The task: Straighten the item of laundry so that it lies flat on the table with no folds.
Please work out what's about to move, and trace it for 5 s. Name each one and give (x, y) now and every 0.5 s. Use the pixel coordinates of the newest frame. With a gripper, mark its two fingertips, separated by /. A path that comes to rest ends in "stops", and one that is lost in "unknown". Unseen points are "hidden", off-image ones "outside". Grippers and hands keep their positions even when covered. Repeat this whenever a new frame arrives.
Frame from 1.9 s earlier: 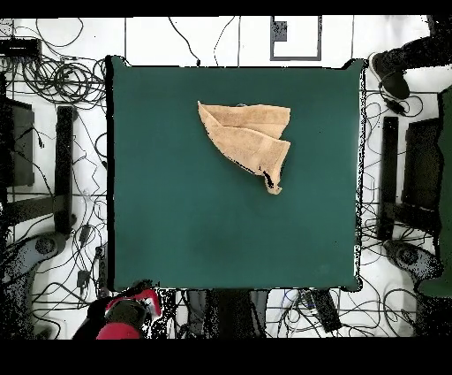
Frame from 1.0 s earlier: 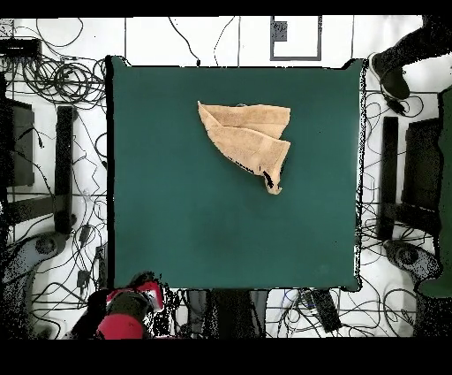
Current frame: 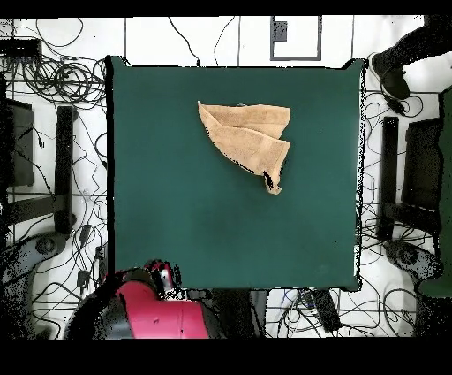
gripper: (162, 259)/(162, 259) (187, 241)/(187, 241) (196, 221)/(196, 221) (217, 198)/(217, 198) (230, 185)/(230, 185) (231, 190)/(231, 190) (223, 188)/(223, 188) (213, 183)/(226, 181) (215, 177)/(228, 175) (225, 180)/(240, 178) (250, 174)/(265, 174)

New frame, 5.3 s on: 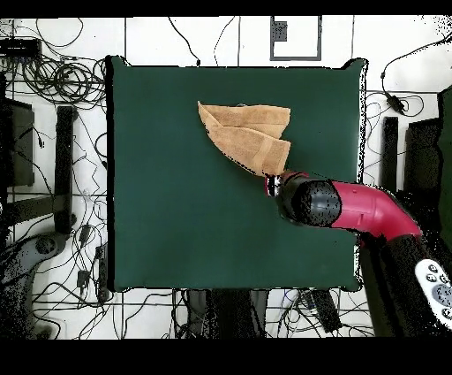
tan towel: (252, 138) (252, 139) (249, 140) (248, 143) (247, 144) stops
gripper: (270, 176)/(285, 176) (289, 184)/(303, 184) (277, 192)/(291, 190) (271, 198)/(285, 196) (265, 197)/(280, 196) (264, 199)/(279, 197) (260, 198)/(275, 196) (245, 191)/(259, 188) (236, 193)/(249, 190) (240, 199)/(254, 197) (254, 207)/(267, 205)

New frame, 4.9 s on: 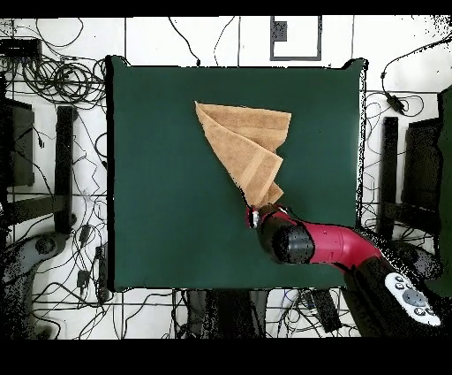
tan towel: (248, 147) (248, 147) (248, 147) (248, 147) (248, 149) (247, 150) (247, 150) (247, 150) (247, 150) (246, 151) (241, 158)
gripper: (252, 206)/(265, 204) (253, 208)/(266, 207) (249, 212)/(262, 211) (246, 212)/(259, 210) (235, 217)/(247, 214) (231, 218)/(243, 216) (232, 218)/(244, 215) (239, 213)/(247, 211) (245, 211)/(245, 211) (243, 212)/(243, 212) (224, 216)/(224, 216)

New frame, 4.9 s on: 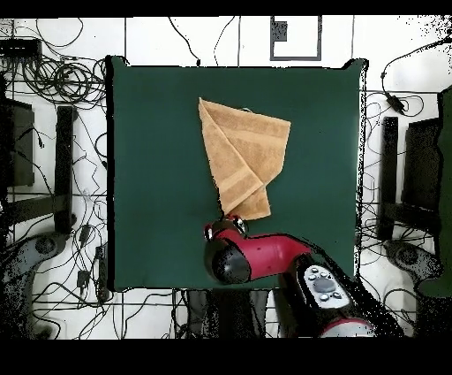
tan towel: (244, 156) (231, 166) (212, 185) (200, 201) (197, 214) (199, 213) (201, 213) (204, 211) (213, 199) (230, 186) (235, 172)
gripper: (228, 216)/(228, 216) (203, 217)/(203, 217) (173, 227)/(173, 227) (161, 243)/(161, 243) (165, 258)/(165, 258) (173, 252)/(173, 252) (181, 249)/(181, 249) (192, 239)/(192, 239) (218, 217)/(218, 217) (259, 190)/(259, 190) (281, 156)/(281, 156)

